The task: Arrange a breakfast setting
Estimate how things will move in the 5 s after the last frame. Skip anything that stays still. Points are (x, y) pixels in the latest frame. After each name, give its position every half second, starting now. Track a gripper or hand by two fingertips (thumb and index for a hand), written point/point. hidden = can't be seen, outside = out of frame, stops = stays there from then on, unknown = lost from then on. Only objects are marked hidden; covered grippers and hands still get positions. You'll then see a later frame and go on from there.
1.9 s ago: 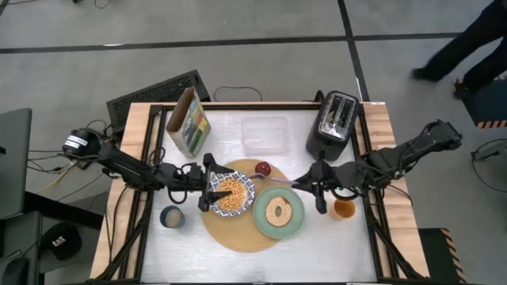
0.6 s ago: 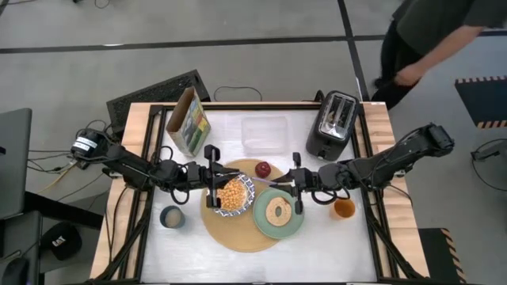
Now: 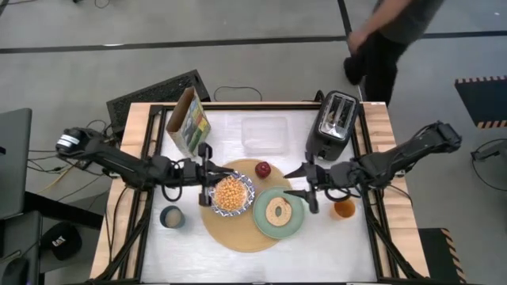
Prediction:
spoon with lavender handle: (236, 179) (219, 187) (204, 192) (202, 196) (200, 199) (200, 196) (195, 193) stops
hand on the right: (349, 44)/(353, 51) (362, 6)/(368, 9) outside outside outside outside outside outside outside outside outside
robot's left gripper: (234, 172)/(234, 172) (216, 172)/(216, 172) (203, 178)/(203, 178) (200, 180)/(200, 180) (200, 182)/(200, 182) (200, 177)/(200, 177) (197, 172)/(200, 175) (197, 175)/(199, 178) (184, 178)/(188, 180) (184, 183)/(187, 186) (191, 185)/(194, 187)

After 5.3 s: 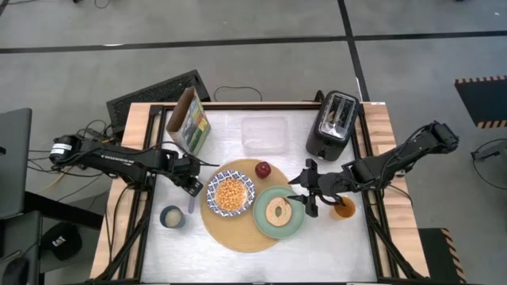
robot's left gripper: (191, 184)/(194, 187) (200, 177)/(201, 179) (211, 189)/(211, 189) (204, 189)/(204, 189) (198, 179)/(198, 179) stops
robot's right gripper: (288, 197)/(288, 184) (288, 197)/(288, 184) (289, 191)/(289, 187) (305, 182)/(305, 180) (318, 177)/(318, 176) stops

